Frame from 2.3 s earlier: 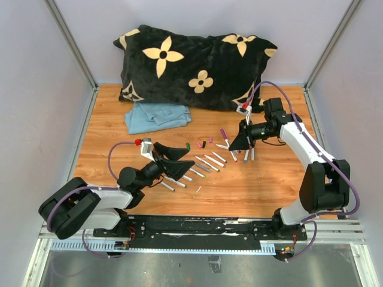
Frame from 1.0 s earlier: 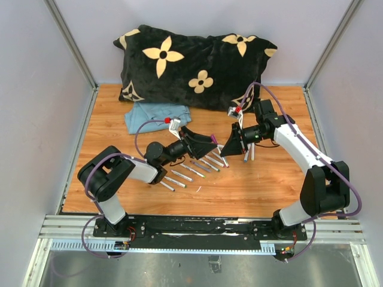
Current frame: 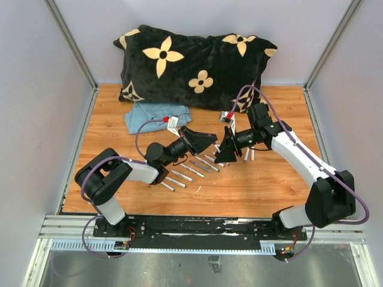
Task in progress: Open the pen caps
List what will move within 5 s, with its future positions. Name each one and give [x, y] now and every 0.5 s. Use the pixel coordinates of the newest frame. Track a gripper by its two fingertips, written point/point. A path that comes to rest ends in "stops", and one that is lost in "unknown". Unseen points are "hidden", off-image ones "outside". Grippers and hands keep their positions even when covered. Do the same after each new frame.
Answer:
white marker with purple tip: [221, 154] [218, 156] [223, 149] [229, 139] stops
purple pen cap: [211, 137] [183, 119] [164, 129] [161, 149] [159, 154] [160, 154] [162, 154] [169, 154] [175, 154] hidden hidden
robot's left gripper: [216, 136]/[216, 137] [183, 111]/[184, 112] [168, 122]/[169, 123] [159, 147]/[160, 147] [160, 150]/[161, 150] [161, 150]/[162, 151] [162, 151]/[164, 151] [168, 154]/[170, 154] [185, 147]/[187, 147] [206, 136]/[208, 136] [216, 123]/[218, 123]
robot's right gripper: [215, 161]/[215, 156] [212, 163]/[212, 162] [221, 155]/[222, 154] [231, 139]/[231, 138] [231, 140]/[232, 139] [231, 141]/[232, 138] [231, 143]/[232, 137] [233, 135]/[236, 127] [232, 131]/[237, 122] [243, 139]/[250, 131] [247, 136]/[254, 129]

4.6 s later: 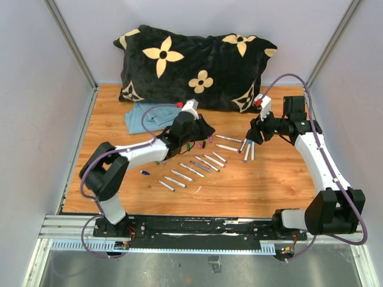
robot's left gripper: [212, 129]/[214, 129] [215, 123]/[217, 123] [211, 127]/[214, 127] [211, 127]/[216, 127] [210, 117]/[217, 117] [191, 135]/[205, 142] [172, 158]/[183, 166] [168, 155]/[179, 164] stops
robot's right gripper: [246, 137]/[253, 129] [248, 135]/[254, 128] [248, 135]/[255, 128] [248, 135]/[255, 128] [246, 137]/[253, 130] [250, 139]/[258, 136] [253, 148]/[257, 146] [254, 150]/[257, 150] [255, 151]/[257, 150] [258, 151]/[260, 150] [257, 151]/[261, 150]

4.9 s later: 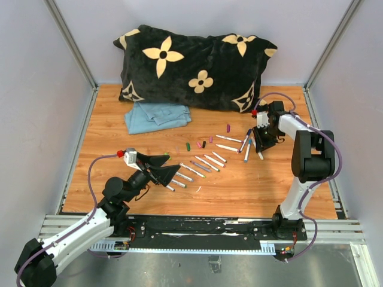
white marker with peach tip: [258, 150] [260, 150] [258, 146] [256, 142] [247, 140] [234, 142] [227, 145] [224, 148] [223, 148] [222, 149] [220, 152]
peach pen cap: [253, 139] [254, 139] [252, 135] [250, 130] [241, 127] [227, 128] [219, 133] hidden [215, 135] [214, 136] [180, 106]
robot's left gripper: [169, 156]/[179, 164] [170, 156]/[180, 165] [175, 160]/[184, 167] [180, 163]/[188, 169] [184, 164]/[191, 168] [195, 149]/[204, 151] [208, 141]/[216, 140] [217, 134]/[220, 135] [219, 136]/[220, 136] [219, 136]/[219, 136] [182, 104]/[182, 103]
robot's right gripper: [257, 151]/[261, 150] [260, 151]/[262, 150] [261, 151]/[263, 150] [258, 143]/[259, 143] [247, 141]/[249, 140] [234, 143]/[235, 143] [226, 147]/[227, 146] [223, 149]/[224, 148] [222, 151]/[223, 148] [218, 153]/[219, 152] [216, 156]/[216, 155]

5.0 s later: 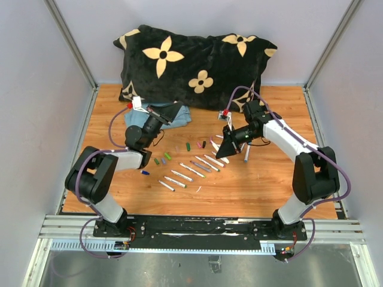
white marker with peach tip: [220, 152] [233, 143] [247, 136] [257, 132] [262, 128] [265, 126] [263, 131] stops
peach pen cap: [177, 103] [168, 128] [165, 145] [165, 150] [166, 151] [167, 153] [168, 153] [171, 154] [186, 151] hidden hidden
robot's left gripper: [181, 102]/[182, 102] [173, 126]/[174, 126] [168, 146]/[169, 146] [169, 151]/[170, 151] [169, 152]/[170, 152] [170, 153]/[171, 153] [171, 154]/[172, 154] [173, 155]/[174, 155] [185, 155]/[186, 155] [214, 144]/[215, 144] [234, 124]/[235, 123]
robot's right gripper: [216, 157]/[216, 156] [227, 149]/[228, 148] [244, 140]/[245, 139] [258, 134]/[259, 133] [264, 130]/[265, 129] [264, 129]/[265, 127] [262, 133]/[265, 131] [261, 134]/[266, 129] [262, 125]/[268, 120] [254, 135]/[261, 129] [263, 135]/[271, 131]

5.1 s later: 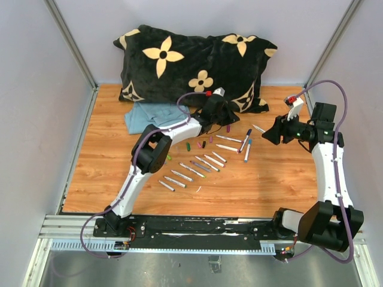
white marker with light blue cap: [248, 151] [248, 151] [248, 151] [248, 151] [248, 151] [248, 151] [248, 151] [250, 151] [257, 154] [260, 158] [259, 160]
robot's left gripper: [237, 119]/[238, 119] [238, 120]/[240, 119] [236, 121]/[240, 120] [233, 114]/[238, 112] [201, 126]/[212, 130] [169, 157]/[181, 164] [161, 153]/[172, 159] [162, 155]/[173, 160] [163, 156]/[174, 162] [167, 158]/[177, 164] [172, 158]/[181, 164]
robot's right gripper: [263, 135]/[271, 131] [263, 134]/[271, 130] [263, 134]/[271, 130] [263, 135]/[270, 131] [254, 140]/[261, 136] [248, 147]/[255, 145] [245, 150]/[251, 149] [249, 153]/[253, 152] [256, 156]/[258, 155] [260, 159]/[262, 158] [259, 163]/[262, 162]

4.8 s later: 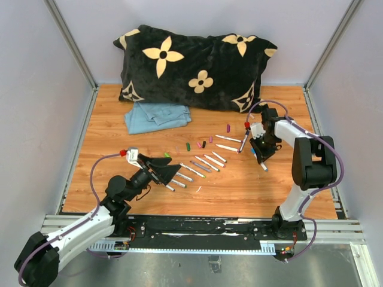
white marker with light blue cap: [259, 160] [260, 160] [258, 159] [256, 157] [254, 157] [251, 156] [248, 155] [245, 152] [241, 148] [238, 149] [237, 149]
robot's left gripper: [171, 158]/[180, 164] [173, 158]/[181, 164] [176, 161]/[184, 165] [181, 164]/[189, 168] [188, 164]/[195, 169] [192, 165]/[199, 169] [196, 165]/[204, 168] [204, 161]/[212, 163] [217, 147]/[227, 146] [226, 137]/[235, 134] [232, 137]/[234, 137]
robot's right gripper: [259, 163]/[262, 161] [260, 163]/[262, 162] [260, 162]/[261, 161] [258, 161]/[259, 160] [254, 159]/[256, 158] [252, 159]/[253, 158] [249, 158]/[250, 157] [246, 155]/[248, 154] [241, 152]/[242, 151] [238, 152]/[239, 150] [237, 152]/[238, 151]

